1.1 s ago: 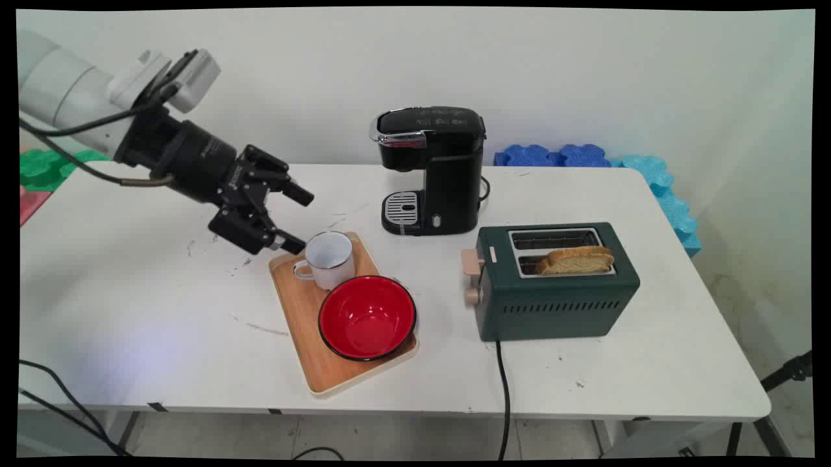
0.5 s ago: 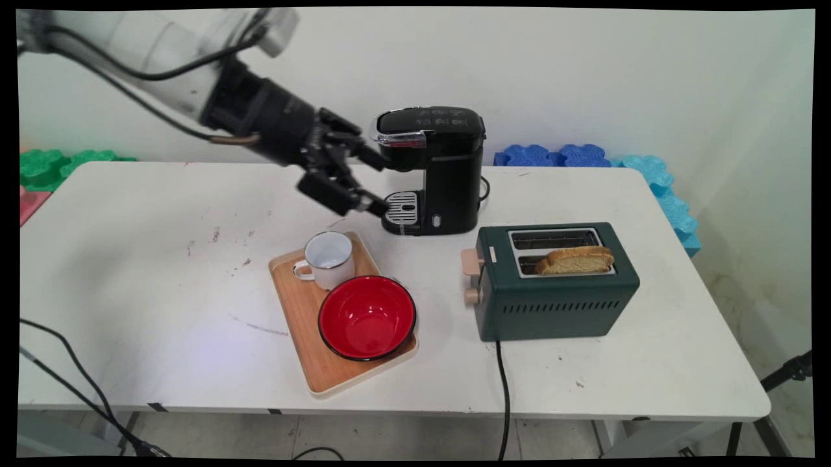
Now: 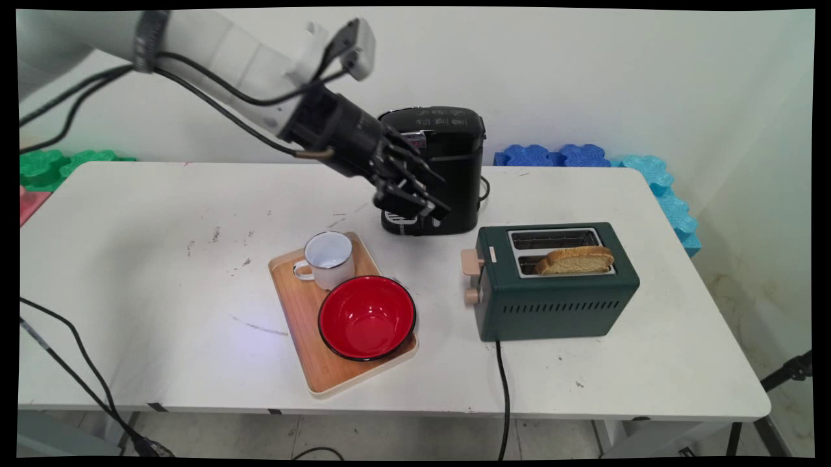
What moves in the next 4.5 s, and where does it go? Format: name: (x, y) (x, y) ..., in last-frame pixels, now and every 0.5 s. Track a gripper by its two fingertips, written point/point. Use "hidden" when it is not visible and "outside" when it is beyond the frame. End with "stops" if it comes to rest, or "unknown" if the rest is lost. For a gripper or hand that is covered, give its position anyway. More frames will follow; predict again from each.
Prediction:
beige toaster lever: (471, 262) (471, 262) (471, 262) (471, 262) (471, 265) (471, 268) (470, 274) (470, 278) stops
robot gripper: (447, 211)/(443, 180) (461, 219)/(462, 215) (470, 237)/(472, 231) (473, 250)/(475, 245) (472, 260)/(475, 255) (472, 265)/(474, 260) (472, 269)/(475, 264) (469, 274)/(472, 269) stops

